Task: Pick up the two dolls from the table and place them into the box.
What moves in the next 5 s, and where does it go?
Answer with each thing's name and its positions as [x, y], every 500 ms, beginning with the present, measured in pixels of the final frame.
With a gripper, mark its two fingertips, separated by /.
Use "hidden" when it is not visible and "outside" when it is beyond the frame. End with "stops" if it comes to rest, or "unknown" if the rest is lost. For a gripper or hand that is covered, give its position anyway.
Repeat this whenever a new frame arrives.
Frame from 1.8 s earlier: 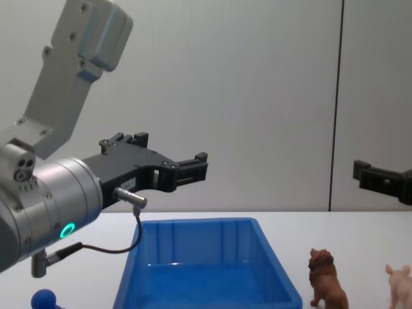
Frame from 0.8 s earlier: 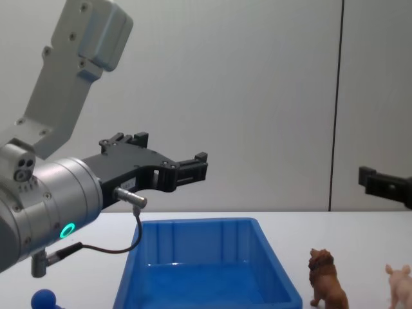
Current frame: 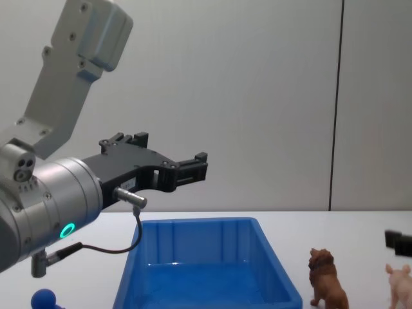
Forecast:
pink toy pig: [405, 290] [405, 290] [405, 290] [398, 264] [381, 236] [321, 216] [240, 264] [187, 296] [180, 299] stops
robot's right gripper: [387, 241]/outside [383, 289]/outside outside outside [377, 258]/[395, 252] [317, 230]/[333, 223] [250, 231]/[269, 224] [223, 225]/[261, 211] [254, 211]/[297, 197] [284, 237]/[328, 224] [307, 271]/[353, 258]

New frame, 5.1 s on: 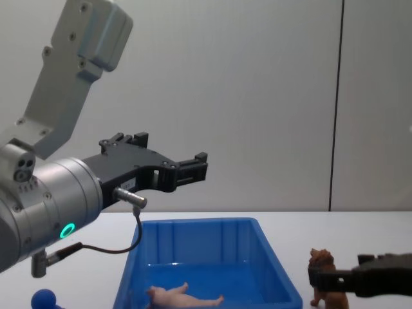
pink toy pig: [180, 299] [180, 299] [180, 299] [180, 299] [180, 299] [180, 299] [171, 301] stops
brown toy lion: [328, 283] [328, 283] [333, 282] [298, 274] [263, 267] [229, 259] [187, 277] stops
robot's left gripper: [145, 141]/[200, 161] [145, 141]/[200, 161] [145, 141]/[200, 161] [145, 141]/[200, 161] [145, 141]/[200, 161] [145, 141]/[200, 161] [145, 141]/[200, 161] [145, 141]/[200, 161] [138, 145]/[192, 166] [82, 171]/[139, 191] [36, 224]/[95, 240]
robot's right gripper: [310, 277]/[357, 264] outside/[355, 303] outside [332, 264]/[344, 261] [294, 215]/[305, 211] [242, 230]/[259, 225] [226, 232]/[263, 222] [272, 228]/[314, 216] [303, 233]/[345, 221] [312, 234]/[354, 222] [314, 235]/[356, 222]

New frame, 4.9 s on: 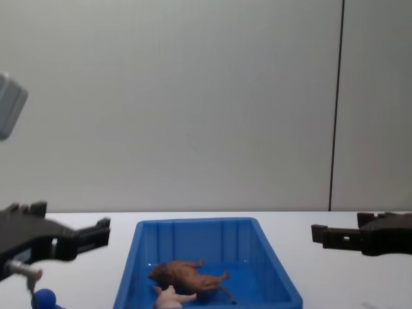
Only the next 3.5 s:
blue toy figure: [46, 307] hidden [46, 307] [52, 279] [58, 252] [73, 216] [147, 234] [227, 297]
robot's left gripper: [42, 212]/[102, 228] [18, 272]/[78, 286] [10, 298]/outside outside [38, 296]/[66, 302] [66, 220]/[88, 226] [132, 187]/[166, 196] [156, 179]/[208, 192]

